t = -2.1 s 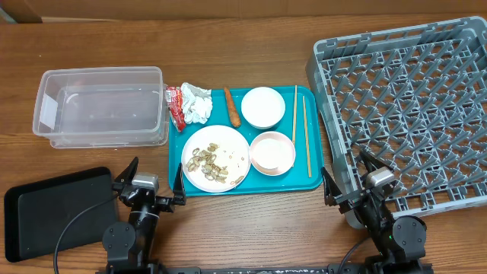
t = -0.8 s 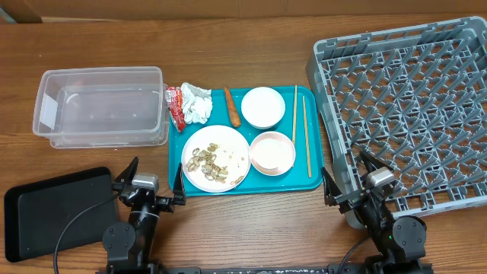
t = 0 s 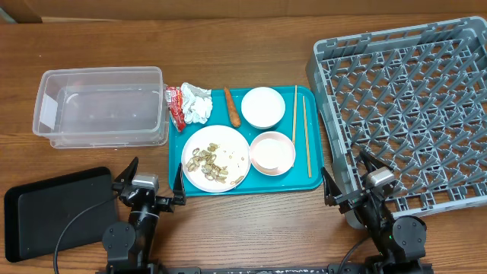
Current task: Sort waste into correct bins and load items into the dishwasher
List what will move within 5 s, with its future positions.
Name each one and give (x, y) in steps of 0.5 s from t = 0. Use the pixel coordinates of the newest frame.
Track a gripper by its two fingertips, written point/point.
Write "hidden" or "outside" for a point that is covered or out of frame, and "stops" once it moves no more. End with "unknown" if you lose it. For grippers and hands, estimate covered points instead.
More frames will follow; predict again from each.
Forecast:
white cup: (270, 153) (270, 153) (270, 153) (270, 153) (270, 153) (269, 152) (254, 126) (253, 107) (260, 102) stops
robot's left gripper: (138, 159)/(179, 164) (145, 159)/(184, 165) (148, 149)/(188, 162) (190, 118)/(229, 131) (238, 133)/(263, 141) (258, 146)/(258, 146) (236, 114)/(236, 114) (238, 107)/(238, 107) (244, 104)/(244, 104) (248, 107)/(248, 107) (247, 107)/(247, 107)
robot's right gripper: (323, 168)/(360, 151) (316, 174)/(346, 155) (339, 158)/(375, 150) (315, 113)/(350, 112) (334, 109)/(366, 124) (335, 116)/(368, 134) (321, 116)/(351, 125) (281, 124)/(296, 109) (270, 128)/(282, 108) (274, 122)/(290, 105) (274, 128)/(285, 103)

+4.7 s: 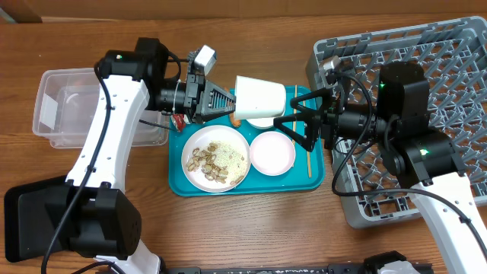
white cup: (259, 98) (264, 100) (262, 105) (261, 108) (297, 110) (370, 124) (391, 146) (380, 151) hidden (383, 148) hidden
pink bowl: (272, 153) (272, 153) (272, 153) (272, 153) (272, 153) (272, 153) (272, 153) (272, 153) (272, 153) (273, 152) (283, 126)
robot's left gripper: (243, 104)/(243, 104) (248, 108)/(248, 108) (245, 111)/(245, 111) (249, 113)/(249, 113) (232, 119)/(240, 109) (215, 121)/(228, 111) (213, 123)/(226, 114) (212, 124)/(225, 121) (122, 140)/(155, 129) (92, 162)/(142, 143) (97, 156)/(147, 138)
robot's right gripper: (275, 123)/(290, 103) (274, 126)/(285, 102) (272, 123)/(282, 99) (273, 124)/(277, 106) (300, 110)/(310, 102) (386, 137)/(406, 150) (381, 135)/(406, 154) (336, 118)/(360, 126) (280, 140)/(299, 140) (292, 150)/(301, 150) (306, 136)/(306, 136)

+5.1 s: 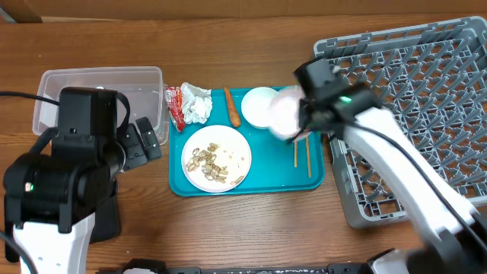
pink bowl: (288, 114) (417, 47) (426, 75) (406, 86) (386, 97) (378, 103) stops
white bowl: (263, 107) (263, 107) (263, 107) (263, 108) (262, 108) (262, 108) (262, 110) (284, 111) (380, 86) (476, 61) (464, 64)
robot's left gripper: (98, 155)/(148, 137) (97, 163)/(146, 145) (69, 222)/(119, 196) (71, 224)/(120, 198) stops
robot's right gripper: (318, 117)/(318, 117) (434, 72)/(435, 72) (439, 89)/(439, 89) (417, 85)/(417, 85) (354, 99)/(381, 96) (289, 88)/(310, 94) (275, 120)/(284, 124) (294, 114)/(294, 114) (421, 51)/(422, 51) (483, 79)/(484, 79) (475, 76)/(475, 76)

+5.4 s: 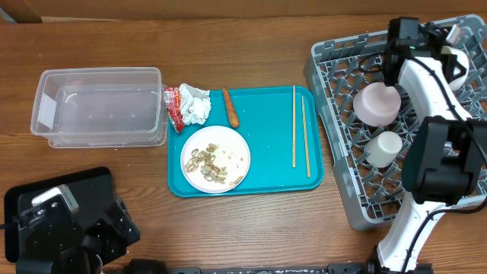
white bowl: (452, 68) (428, 72) (412, 75) stops
wooden chopstick: (294, 126) (294, 126) (294, 126) (294, 126) (294, 126) (298, 110) (347, 77) hidden hidden hidden hidden
wooden chopstick: (306, 136) (306, 136) (306, 136) (306, 136) (306, 136) (306, 136) (306, 136) (306, 136) (306, 136) (304, 137) (317, 111)
robot's right gripper: (463, 75)/(464, 75) (407, 72)/(433, 70) (326, 77)/(353, 76) (283, 134)/(299, 136) (288, 143)/(295, 144) (300, 123)/(300, 123) (348, 102)/(349, 102) (315, 117)/(328, 112) (294, 129)/(308, 129) (303, 141)/(304, 141) (311, 109)/(311, 109)

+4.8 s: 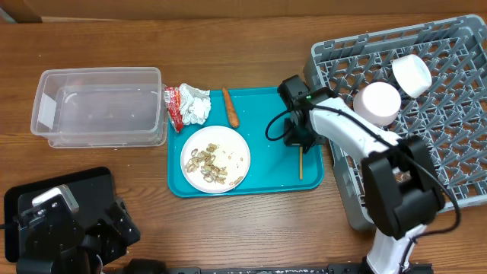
wooden chopstick: (301, 139) (340, 68) hidden hidden hidden hidden hidden hidden hidden hidden hidden
robot's left gripper: (72, 226)/(122, 200) (72, 226)/(122, 200) (72, 226)/(122, 200) (72, 226)/(122, 200) (72, 226)/(122, 200) (72, 226)/(122, 200) (72, 227)/(122, 200) (72, 227)/(122, 200) (72, 226)/(122, 200) (72, 226)/(122, 200) (79, 219)/(125, 192)
robot's right gripper: (302, 139)/(302, 139) (344, 83)/(344, 83) (344, 100)/(348, 98) (319, 104)/(339, 97) (268, 116)/(301, 93) (317, 120)/(354, 106) (337, 153)/(379, 135) (323, 173)/(360, 156) stops

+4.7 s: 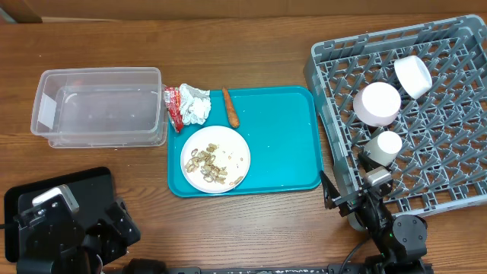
black tray: (62, 214) (62, 214) (62, 214) (62, 214) (65, 213) (73, 210) (81, 207) (95, 198) (105, 191) stops
robot's left gripper: (72, 226)/(122, 200) (99, 193)/(140, 169) (139, 181)/(162, 171) (109, 208)/(128, 189) (100, 216)/(109, 203) (106, 209)/(106, 209) (128, 179)/(128, 179) (147, 157)/(147, 157) (140, 126)/(152, 119) (219, 111)/(237, 110) (228, 106)/(240, 105)

